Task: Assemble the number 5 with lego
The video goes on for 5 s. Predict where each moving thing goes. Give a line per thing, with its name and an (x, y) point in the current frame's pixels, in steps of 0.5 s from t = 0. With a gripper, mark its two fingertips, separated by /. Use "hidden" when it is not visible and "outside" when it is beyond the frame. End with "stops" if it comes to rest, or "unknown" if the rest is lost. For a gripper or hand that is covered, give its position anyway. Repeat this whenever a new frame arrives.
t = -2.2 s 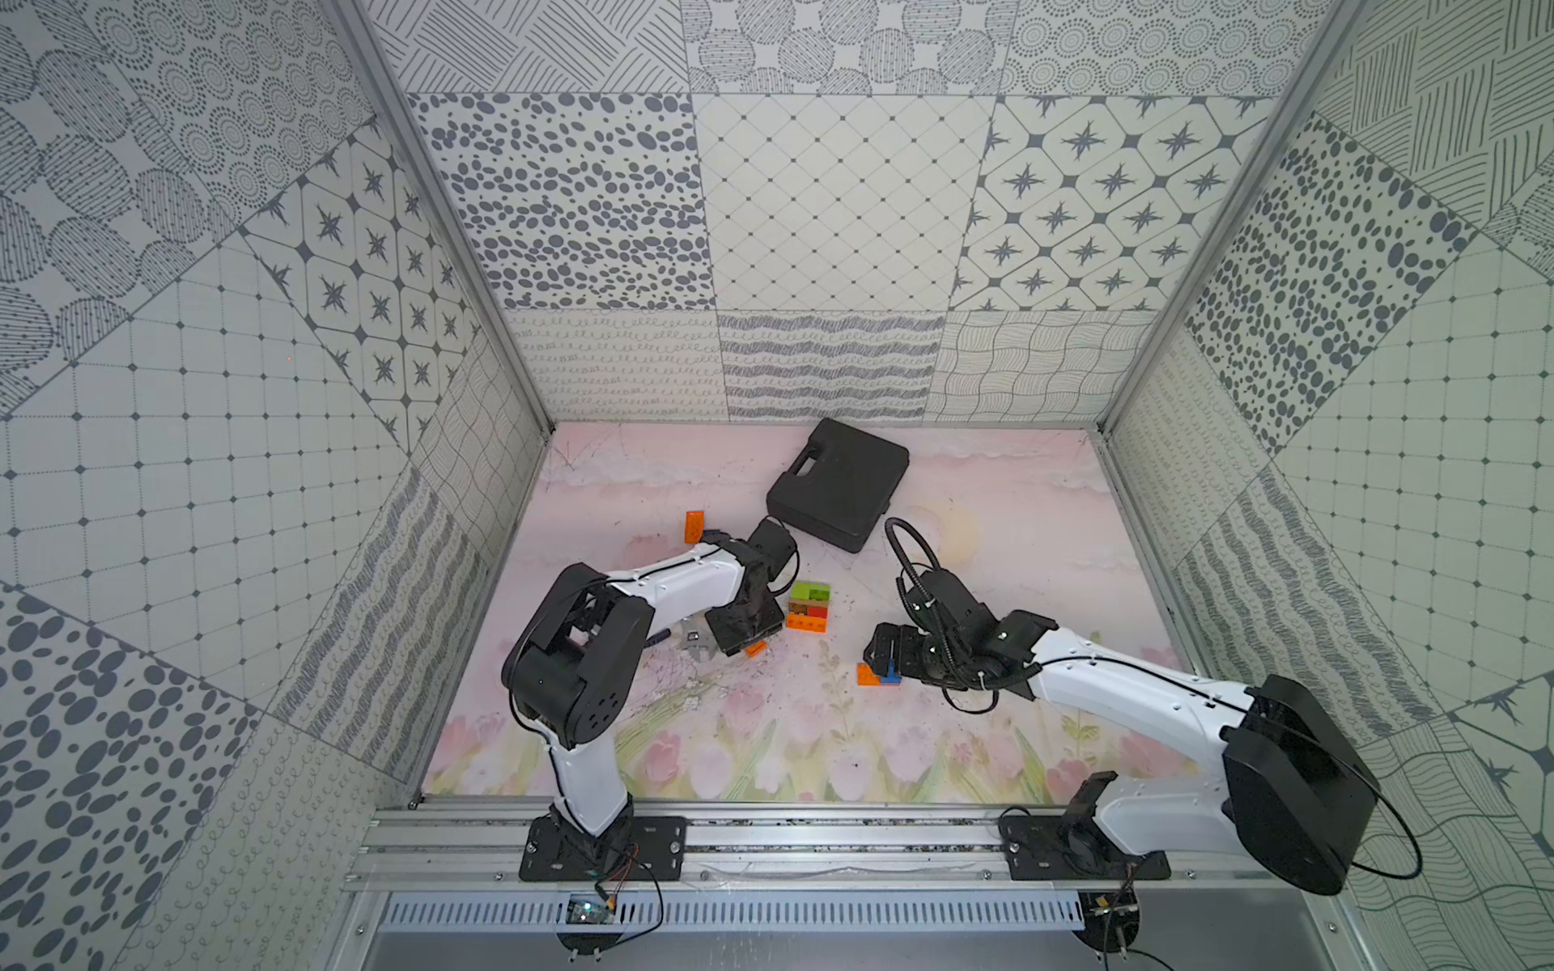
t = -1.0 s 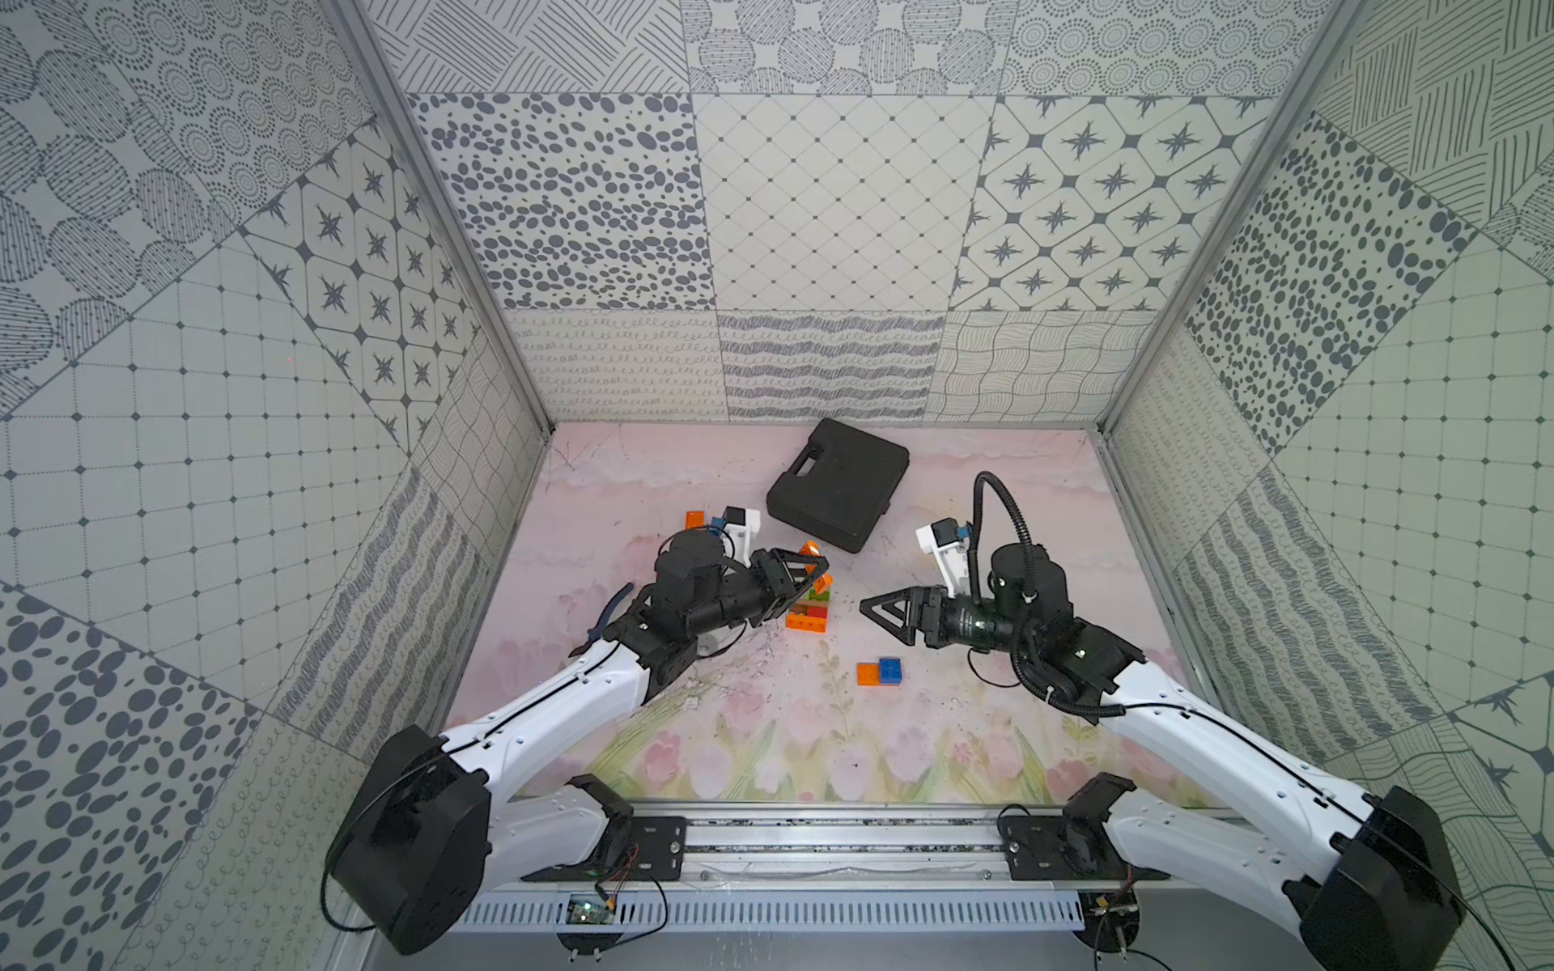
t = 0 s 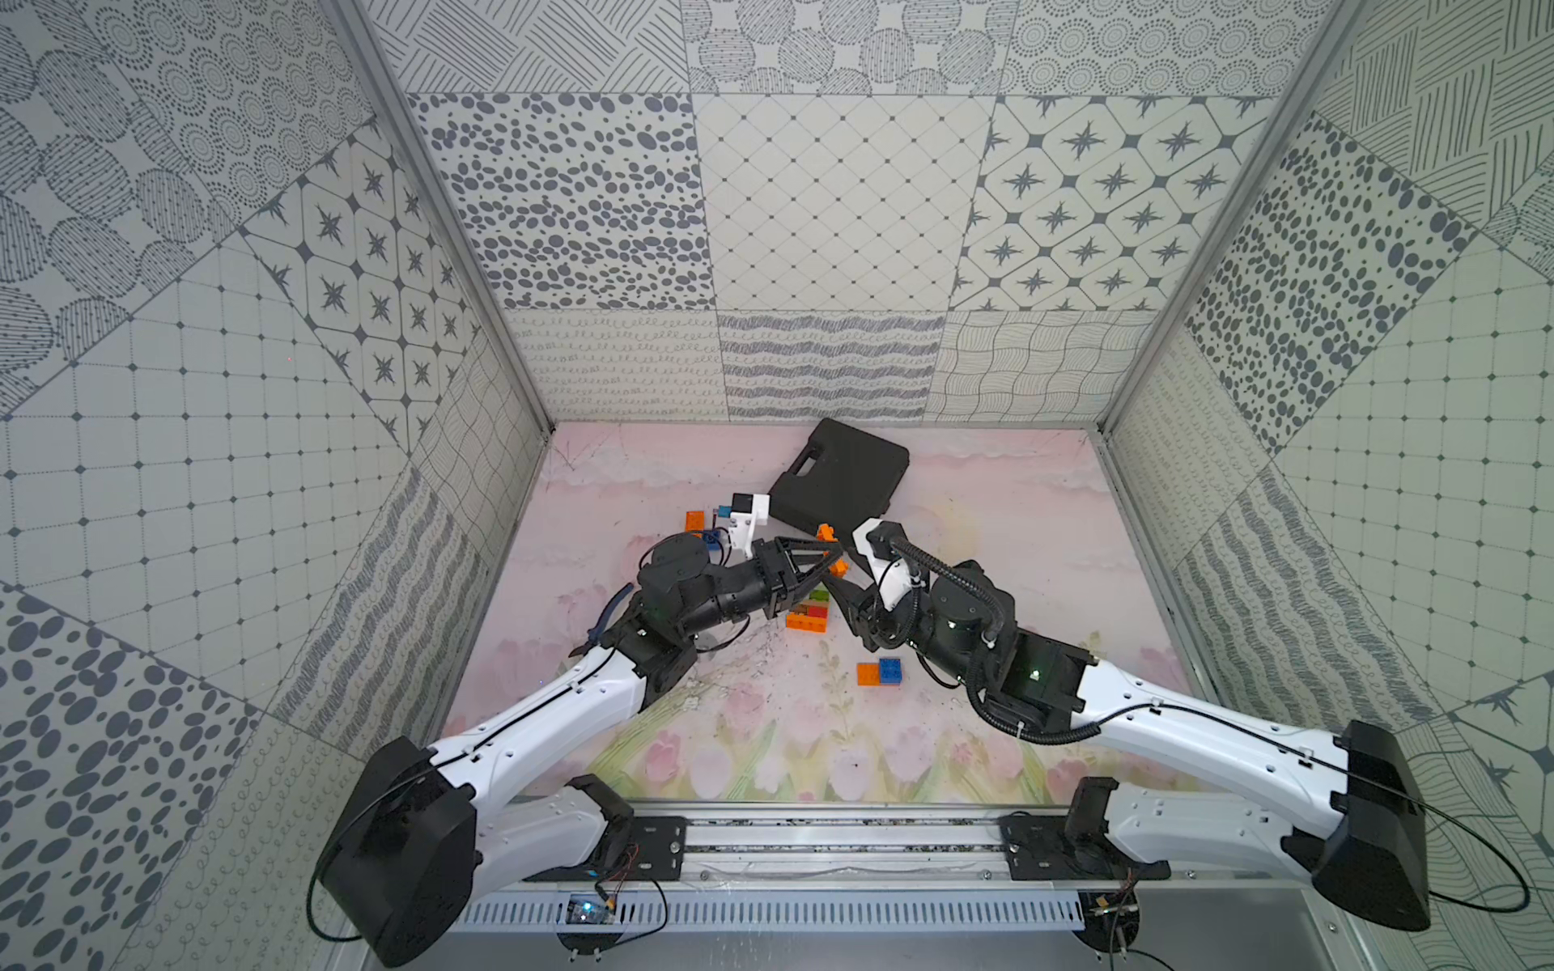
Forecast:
orange lego brick: (833, 551) (831, 549) hidden hidden hidden hidden (830, 716) hidden hidden hidden hidden
robot's left gripper: (837, 561)/(841, 550) (836, 561)/(840, 550) (807, 585)/(825, 557) (700, 618)/(734, 576) (679, 646)/(718, 604) (678, 650)/(719, 609) (682, 653)/(723, 613) (664, 648)/(708, 608) stops
robot's right gripper: (821, 576)/(847, 554) (826, 568)/(836, 559) (850, 613)/(857, 603) (856, 696)/(857, 685) (840, 697)/(840, 686) (849, 726)/(846, 701) (842, 736)/(848, 696) (804, 734)/(836, 716) (813, 719)/(851, 702) (825, 721)/(843, 707) (830, 727)/(842, 710)

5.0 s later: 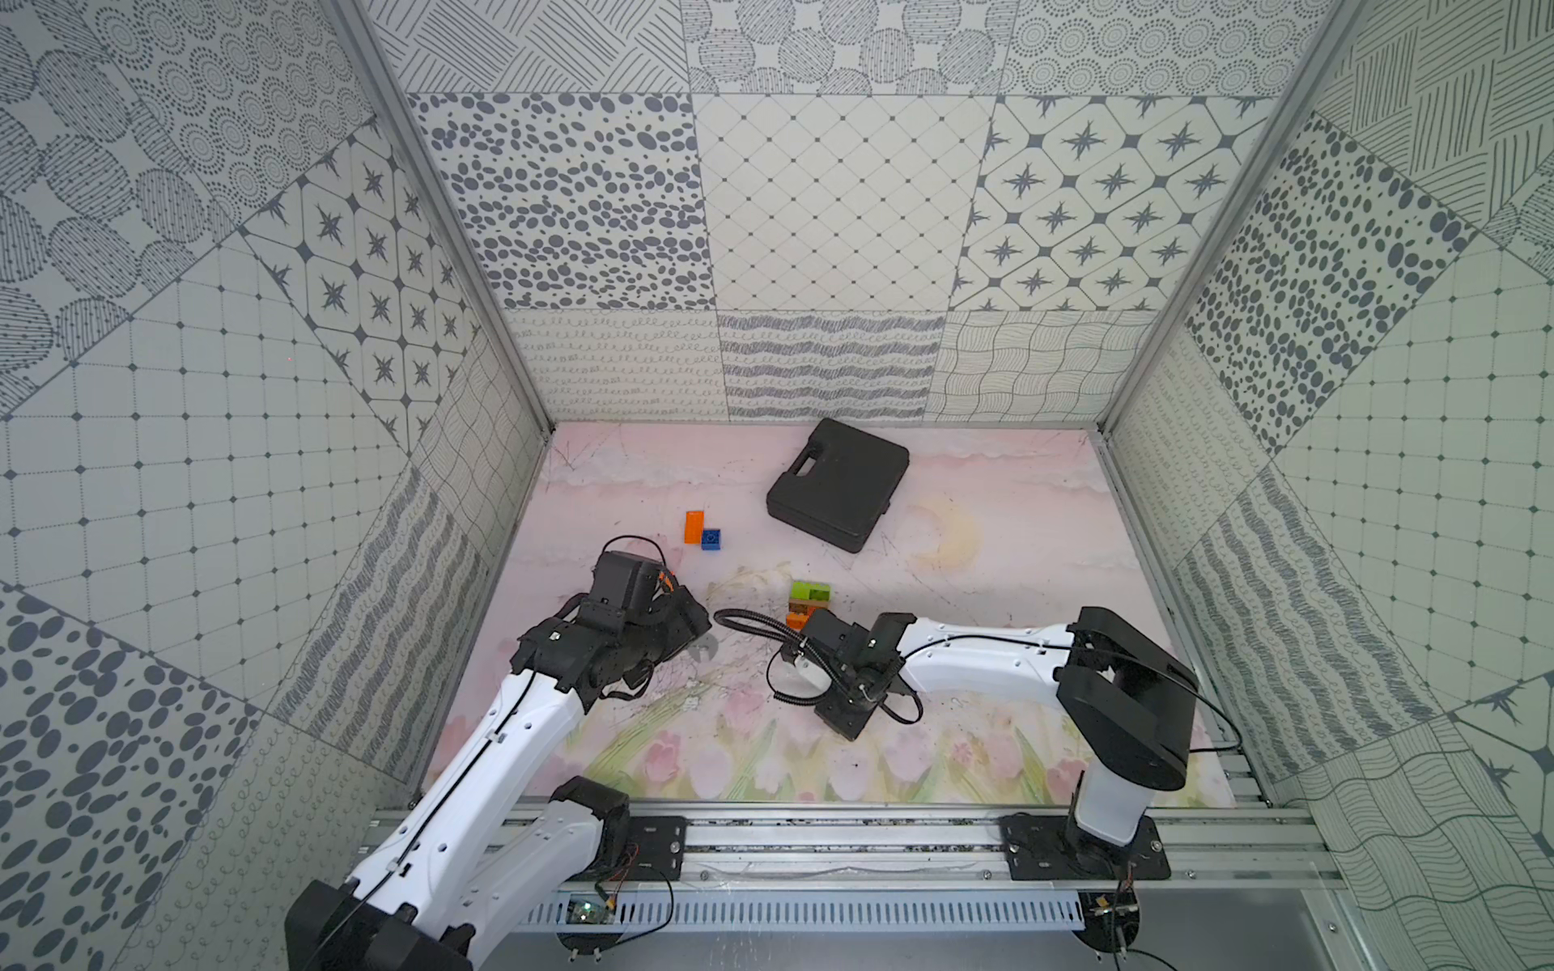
small blue lego brick: (711, 539) (711, 539) (711, 539) (711, 539) (711, 539) (711, 539) (711, 539) (726, 552) (743, 569) (768, 588) (808, 600)
robot's left gripper: (658, 651)/(705, 614) (652, 645)/(699, 607) (644, 646)/(692, 608) (651, 639)/(696, 606) (695, 563)/(732, 545) (699, 522)/(737, 516) (704, 530)/(732, 528) (708, 544)/(731, 542) (719, 550)/(738, 547) (765, 594)/(779, 580) (809, 604)/(817, 589)
robot's right gripper: (830, 727)/(842, 710) (839, 738)/(843, 711) (845, 731)/(844, 710) (835, 718)/(838, 678) (857, 650)/(900, 630) (845, 657)/(891, 646) (843, 650)/(891, 642) (844, 653)/(894, 647) (849, 651)/(902, 647) (867, 631)/(906, 614) (847, 629)/(861, 595)

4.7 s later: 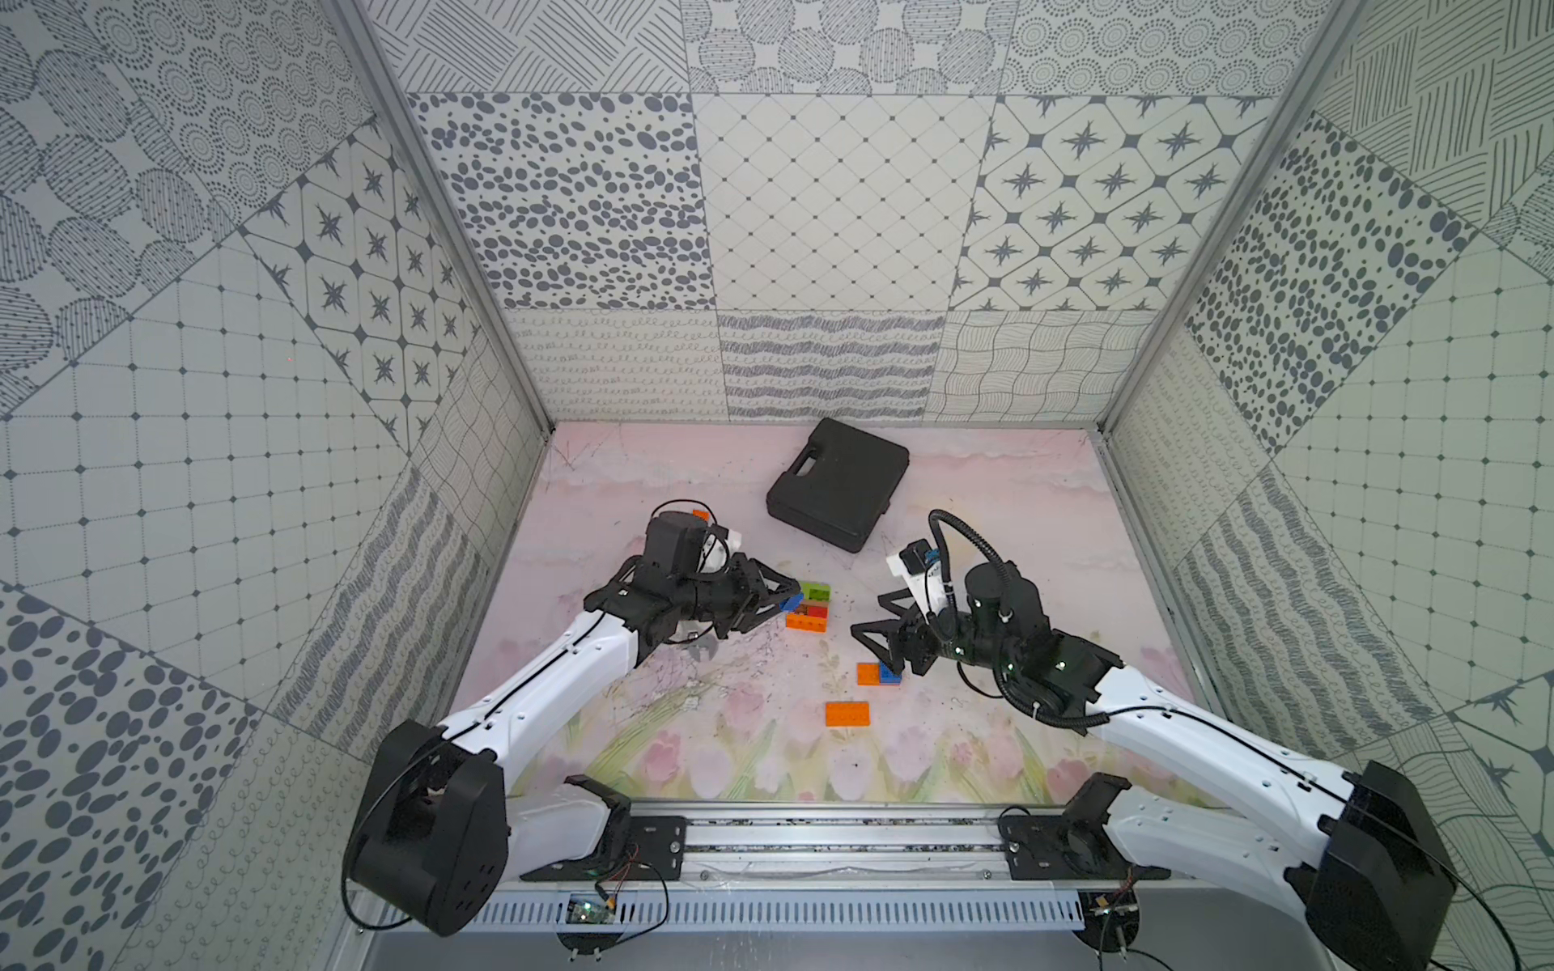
small blue lego brick: (794, 600) (819, 600) (831, 601) (833, 598) (837, 608) (867, 644) (908, 687) hidden hidden hidden hidden
robot's left gripper: (787, 603)/(798, 588) (823, 599)/(829, 585) (833, 604)/(837, 590) (834, 607)/(838, 593) (831, 613)/(839, 590) (807, 610)/(829, 585) (772, 637)/(812, 627) (747, 640)/(795, 639) (735, 633)/(786, 632) stops
robot's right gripper: (852, 631)/(878, 603) (845, 624)/(854, 587) (837, 615)/(839, 582) (829, 613)/(829, 592) (830, 624)/(832, 604) (857, 629)/(866, 618) (902, 693)/(921, 694) (905, 722)/(925, 722) stops

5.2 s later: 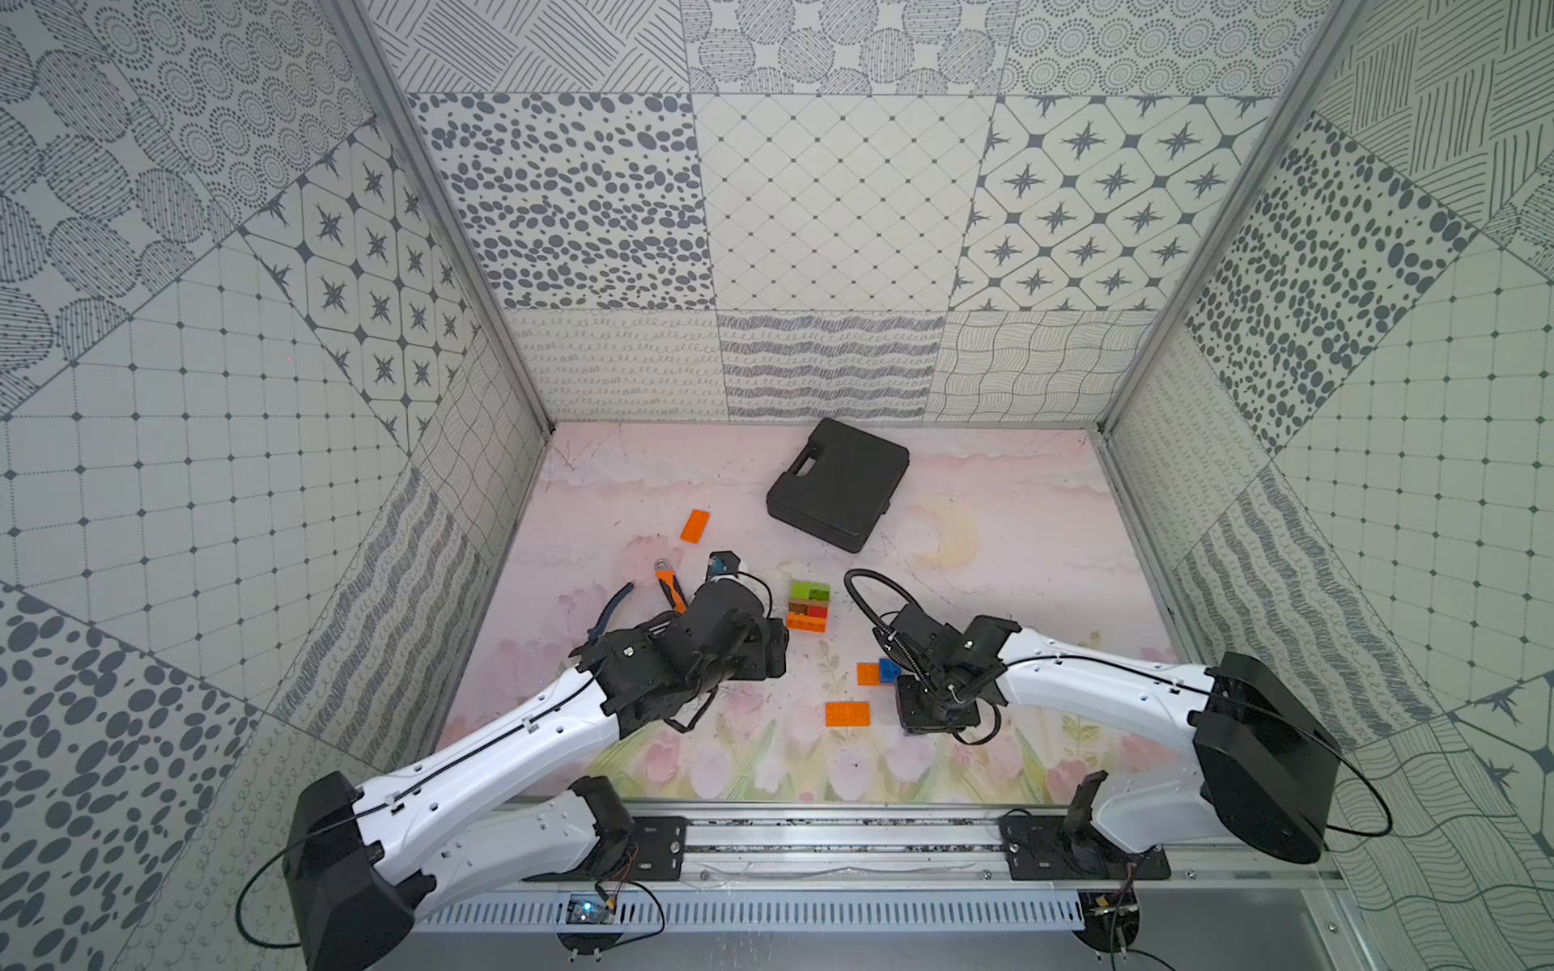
robot's left gripper: (731, 635)/(786, 635) (730, 635)/(786, 635) (728, 636)/(786, 636) (726, 635)/(786, 635) (725, 637)/(785, 637) (699, 646)/(762, 637) (670, 655)/(731, 636) (655, 661)/(715, 637) stops
robot's right gripper: (906, 723)/(925, 722) (899, 721)/(930, 721) (904, 720)/(923, 720) (902, 724)/(925, 723) (905, 723)/(927, 722) (844, 717)/(866, 716) (825, 716)/(847, 715) (825, 719)/(847, 718) (823, 715)/(850, 713) stops

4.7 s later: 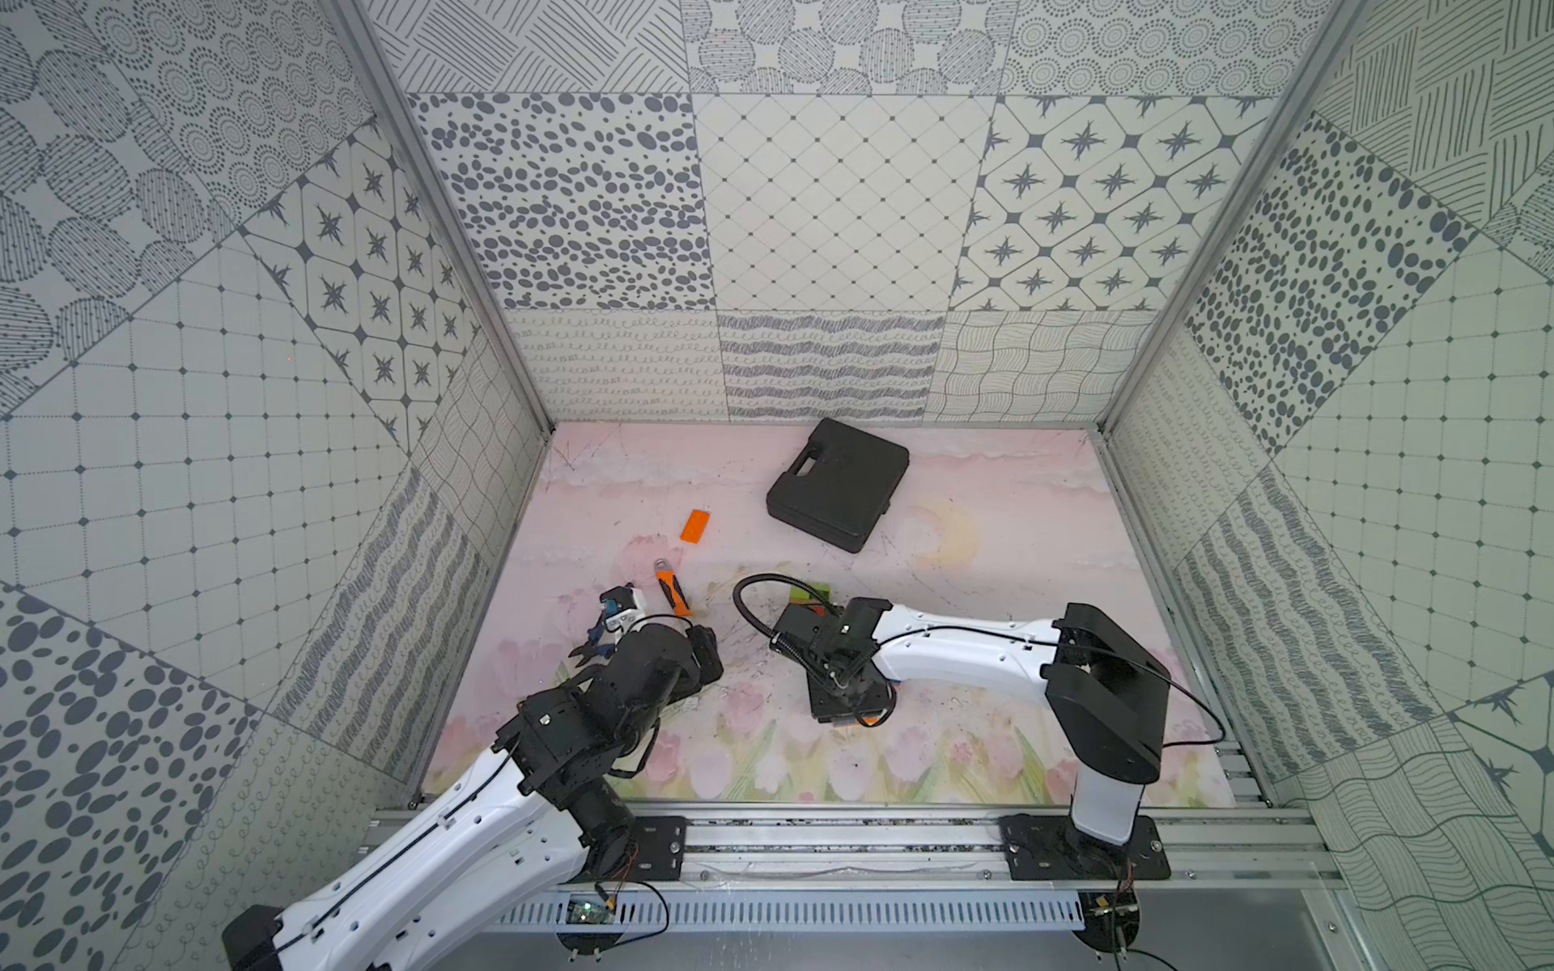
orange lego brick: (694, 524) (694, 524) (694, 524) (694, 524) (694, 524) (694, 524) (694, 524) (697, 522) (707, 514) (757, 541) (831, 601)
robot's left gripper: (650, 660)/(711, 634) (650, 661)/(711, 634) (650, 661)/(712, 635) (655, 634)/(720, 611) (668, 583)/(718, 558) (685, 513)/(731, 505) (683, 521)/(723, 521) (691, 533)/(717, 534) (699, 528)/(717, 527) (746, 539)/(762, 532) (830, 619)/(845, 616)
robot's right gripper: (829, 711)/(855, 707) (833, 710)/(852, 708) (835, 715)/(855, 713) (820, 679)/(856, 678) (855, 668)/(894, 669) (836, 671)/(887, 663) (835, 664)/(887, 657) (836, 663)/(888, 658) (855, 651)/(910, 651) (888, 625)/(939, 632) (890, 588)/(915, 598)

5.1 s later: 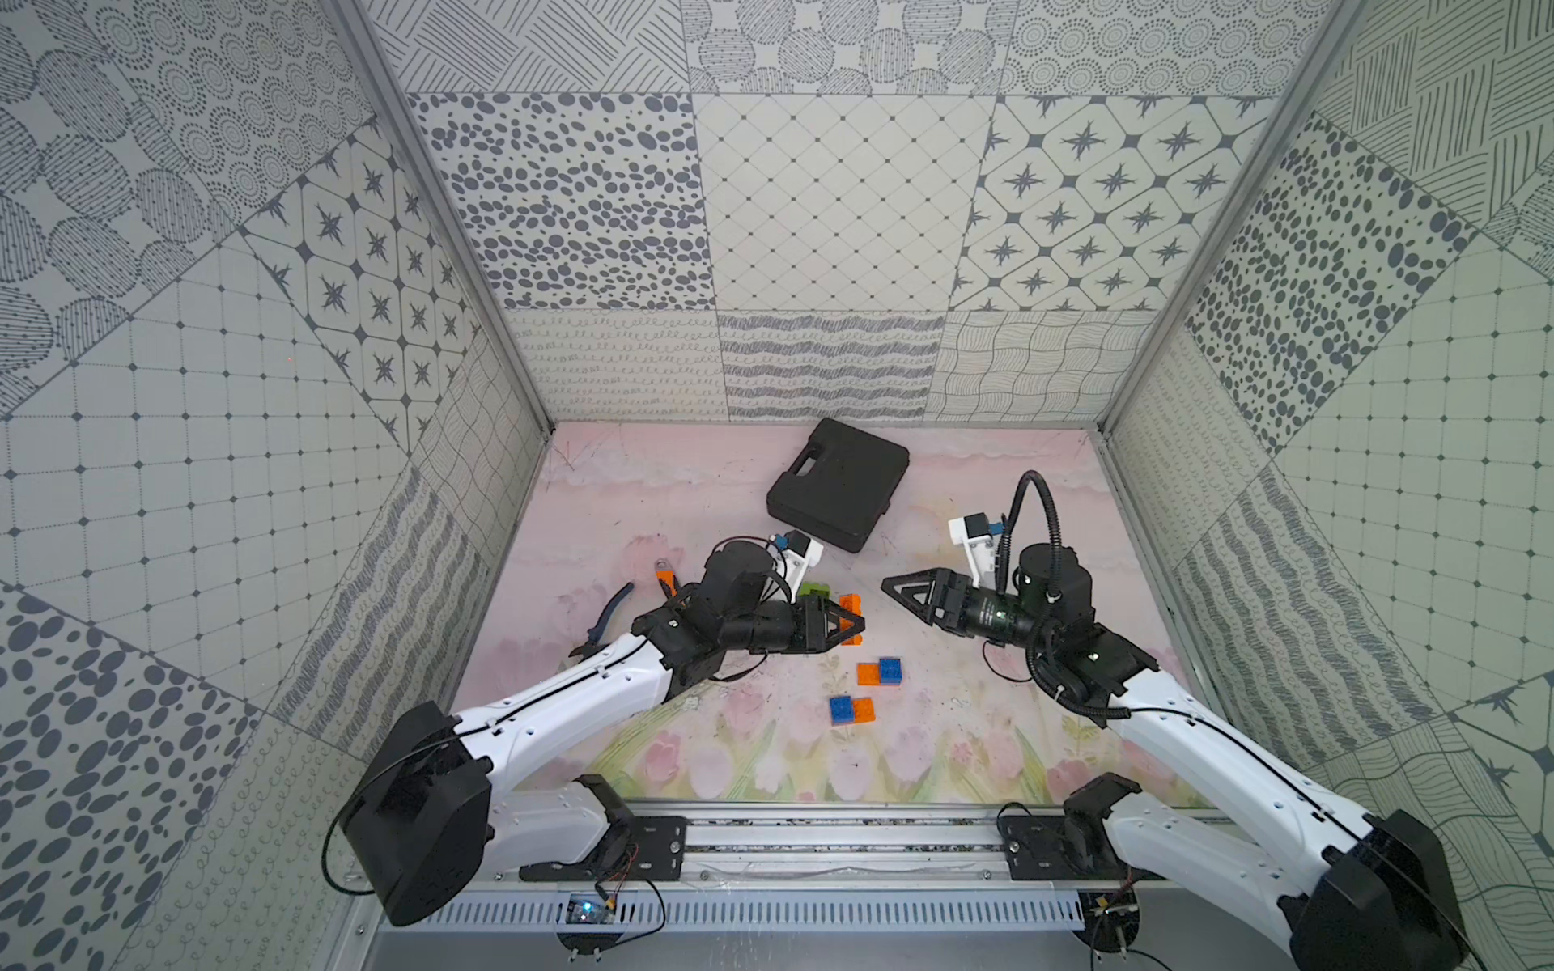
orange lego brick: (852, 619) (886, 607) (891, 604) (895, 608) (925, 642) (954, 702) (955, 716) hidden hidden hidden (942, 697)
robot's left gripper: (848, 626)/(861, 625) (886, 612)/(895, 612) (893, 610)/(899, 610) (892, 610)/(900, 610) (854, 609)/(879, 613) (809, 607)/(845, 615) (792, 609)/(830, 617) (790, 611)/(830, 620) (789, 612)/(829, 620) (786, 613)/(826, 621) (787, 622)/(839, 634)
robot's right gripper: (883, 586)/(901, 595) (874, 584)/(879, 590) (871, 580)/(870, 584) (874, 582)/(875, 586) (910, 616)/(923, 624) (938, 686)/(959, 691) (937, 690)/(964, 694) (939, 697)/(978, 706) (912, 726)/(952, 735) (905, 678)/(951, 678) (909, 686)/(962, 688)

